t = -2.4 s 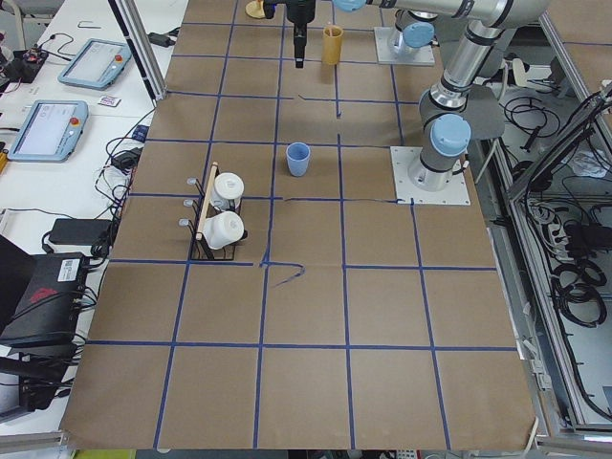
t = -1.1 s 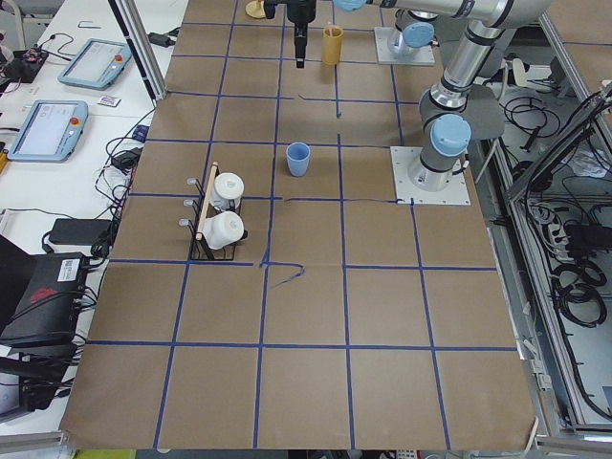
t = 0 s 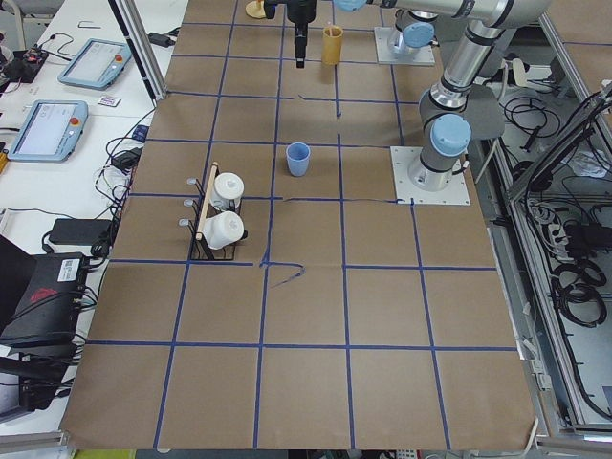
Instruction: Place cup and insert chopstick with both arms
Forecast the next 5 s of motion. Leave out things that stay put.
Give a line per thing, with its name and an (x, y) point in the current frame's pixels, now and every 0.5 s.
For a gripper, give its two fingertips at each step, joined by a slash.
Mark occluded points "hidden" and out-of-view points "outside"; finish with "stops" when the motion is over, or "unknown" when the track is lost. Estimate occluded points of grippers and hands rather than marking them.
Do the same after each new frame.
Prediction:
robot's left gripper: (301, 69)/(301, 51) (301, 69)/(301, 51) (301, 69)/(302, 51) (301, 69)/(302, 51) (301, 69)/(302, 51) (301, 69)/(302, 51) (301, 69)/(302, 51) (301, 70)/(302, 52) (300, 93)/(302, 73) (291, 134)/(293, 114) (289, 150)/(290, 131)
robot's right gripper: outside outside outside outside outside outside outside outside outside outside (323, 18)/(321, 2)

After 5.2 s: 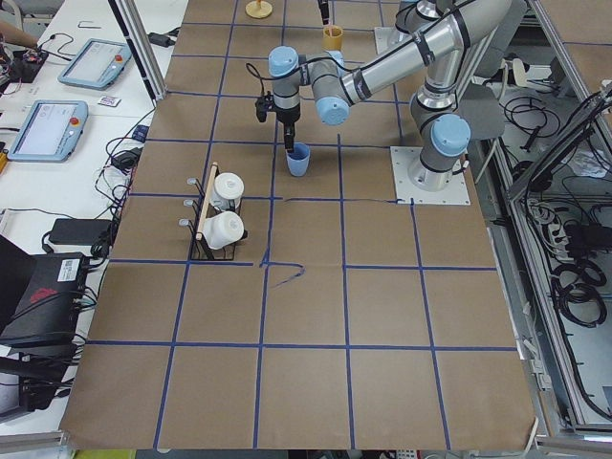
light blue cup: (298, 159) (296, 149) (293, 140) (290, 130) (294, 114) (299, 97) (302, 86) stops
pink chopstick: (332, 34) (332, 34) (332, 34) (332, 34) hidden hidden hidden hidden hidden hidden (325, 21)
robot's left gripper: (291, 152)/(292, 133) (298, 156)/(298, 139) (297, 150)/(297, 149) (289, 129)/(289, 128) (298, 87)/(298, 86) (302, 79)/(301, 78) (299, 81)/(298, 79) (292, 76)/(284, 61) (277, 55)/(271, 35) (283, 55)/(282, 35) (294, 70)/(296, 51)
robot's right gripper: (327, 24)/(324, 7) (329, 31)/(332, 14) (327, 30)/(338, 17) (327, 33)/(338, 24) (324, 32)/(335, 24) (324, 32)/(335, 25) (327, 32)/(337, 25) (331, 31)/(335, 28) (330, 29)/(333, 27) (331, 20)/(333, 19) (331, 8)/(333, 7)

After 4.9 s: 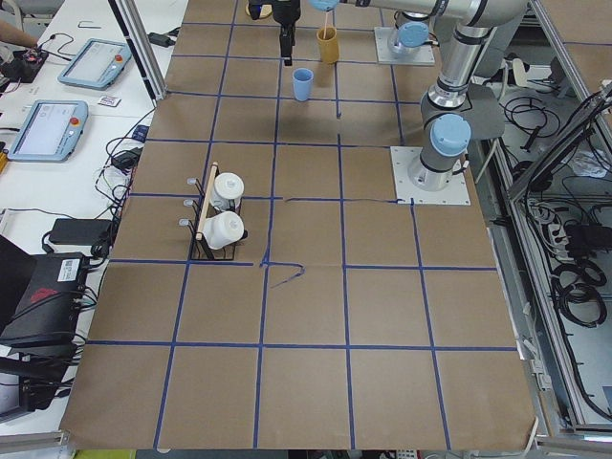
pink chopstick: (326, 23) (324, 16) hidden hidden (293, 37) (294, 42) (295, 45) (295, 46) hidden hidden hidden
robot's left gripper: (290, 67)/(293, 49) (302, 77)/(304, 59) stops
robot's right gripper: (331, 11)/(333, 9) outside outside outside outside (296, 6)/(298, 6) (294, 6)/(297, 6) (293, 7)/(295, 7) (292, 1)/(295, 1) stops

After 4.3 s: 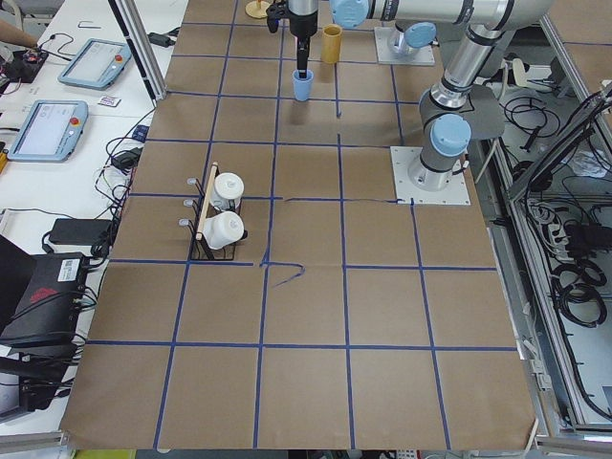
robot's right gripper: outside (295, 1)/(298, 0) (299, 1)/(302, 0) (301, 1)/outside (300, 1)/(304, 0) (294, 1)/outside outside outside outside outside outside

